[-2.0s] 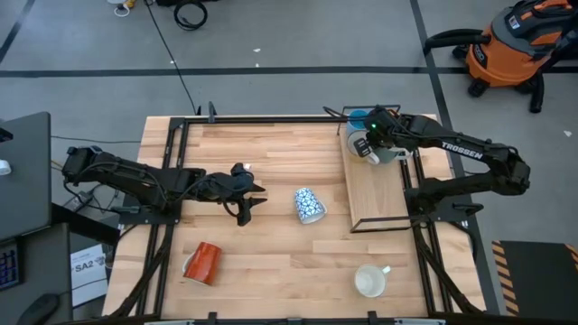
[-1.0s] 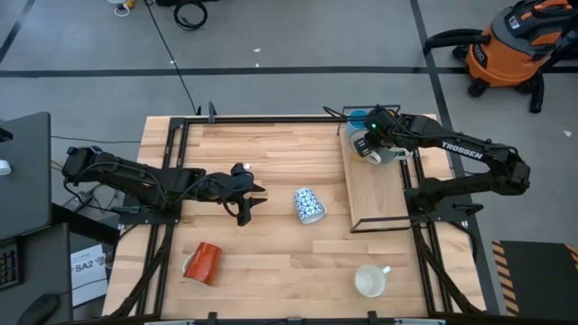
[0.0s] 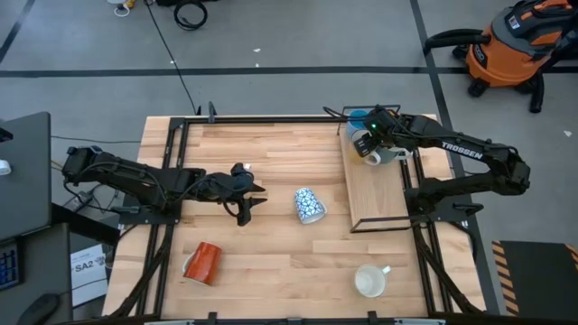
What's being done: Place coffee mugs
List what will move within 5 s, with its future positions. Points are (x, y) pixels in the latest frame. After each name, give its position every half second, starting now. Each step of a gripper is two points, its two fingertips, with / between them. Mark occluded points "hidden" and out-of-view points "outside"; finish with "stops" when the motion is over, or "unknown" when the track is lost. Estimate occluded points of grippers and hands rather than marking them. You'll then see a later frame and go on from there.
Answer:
robot's right gripper: (365, 139)/(375, 133) (364, 139)/(375, 133) (364, 139)/(375, 133) (363, 139)/(374, 133) (334, 146)/(342, 137) (327, 186)/(331, 172) (322, 208)/(322, 194) (307, 219)/(306, 203) (303, 226)/(301, 212) (309, 218)/(307, 206) (313, 214)/(311, 202)

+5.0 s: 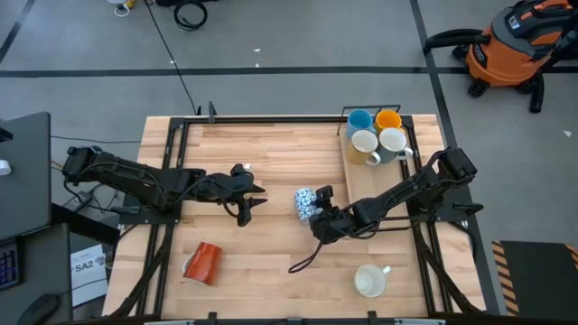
blue and white patterned mug: (309, 206) (308, 206) (306, 203) (303, 205) (302, 209) (300, 213) (320, 205) (349, 188) (373, 177) (389, 178) (394, 176)
robot's right gripper: (313, 214)/(311, 202) (312, 211)/(311, 203) (311, 205)/(311, 200) (306, 203)/(307, 200) (304, 204)/(304, 202) (305, 205)/(304, 203) (323, 197)/(323, 195) (354, 180)/(354, 177) (380, 163)/(380, 161) (392, 169)/(392, 167) (400, 168)/(400, 166)

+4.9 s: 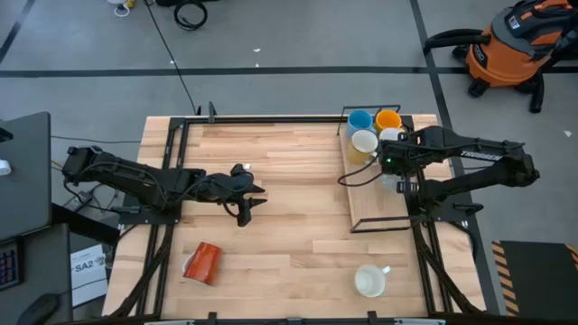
robot's left gripper: (265, 192)/(267, 200) (265, 192)/(267, 200) (265, 192)/(267, 200) (265, 192)/(267, 200) (265, 192)/(267, 200) (265, 192)/(267, 200) (265, 192)/(267, 200) (265, 192)/(267, 200) (260, 178)/(264, 185) (227, 169)/(234, 174) (224, 174)/(231, 177)
robot's right gripper: (398, 169)/(398, 167) (399, 168)/(399, 166) (393, 165)/(394, 163) (394, 164)/(395, 162) (395, 162)/(396, 158) (396, 161)/(398, 154) (395, 163)/(397, 155) (390, 152)/(393, 144) (370, 154)/(373, 146) (353, 158)/(354, 149) (337, 169)/(337, 161)

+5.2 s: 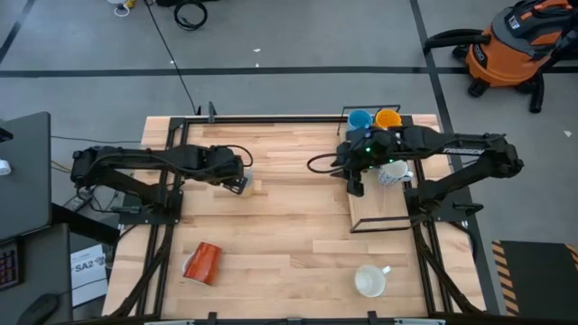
beige mug with white handle: (244, 182) (244, 182) (247, 185) (254, 193) (255, 198) (258, 198) (259, 199) (262, 198) (265, 198) (267, 198) (270, 199)
robot's left gripper: (225, 175)/(233, 178) (228, 177)/(235, 181) (235, 179)/(238, 182) (253, 184)/(254, 185) (256, 188)/(256, 189) (263, 186)/(262, 187) (263, 186)/(262, 187) (263, 186)/(262, 187) (268, 184)/(268, 185) (274, 185)/(273, 188) (279, 181)/(278, 189)

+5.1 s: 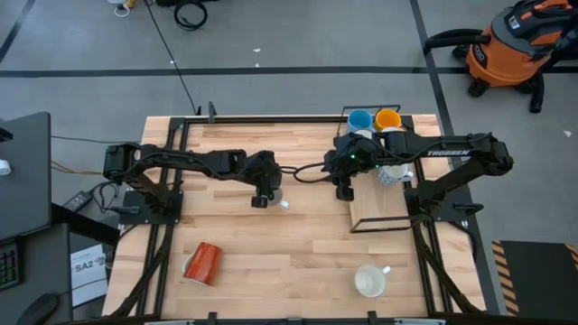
beige mug with white handle: (271, 199) (271, 199) (271, 199) (271, 199) (271, 199) (271, 199) (271, 199) (271, 199) (273, 198) (282, 196) (297, 194)
robot's left gripper: (279, 181)/(278, 189) (273, 179)/(272, 187) (251, 181)/(251, 190) (244, 190)/(244, 199) stops
robot's right gripper: (322, 181)/(322, 172) (316, 179)/(316, 170) (302, 175)/(303, 166) (273, 182)/(274, 173) (270, 185)/(271, 177) (270, 185)/(272, 177) (271, 184)/(273, 176) (274, 186)/(276, 178) (274, 191)/(276, 184) (275, 188)/(275, 186) (281, 190)/(281, 188)

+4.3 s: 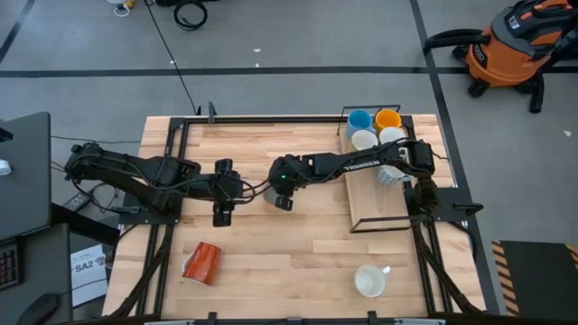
beige mug with white handle: (275, 197) (291, 195) (306, 193) (330, 186) (351, 178) (359, 175) stops
robot's right gripper: (274, 190)/(276, 184) (276, 189)/(277, 187) (295, 187)/(295, 185) (326, 180)/(326, 178) (350, 170)/(350, 168) (358, 168)/(358, 166) (360, 163)/(360, 161) (360, 163)/(360, 161) (360, 163)/(361, 158) (360, 163)/(361, 157) (354, 159)/(355, 152)

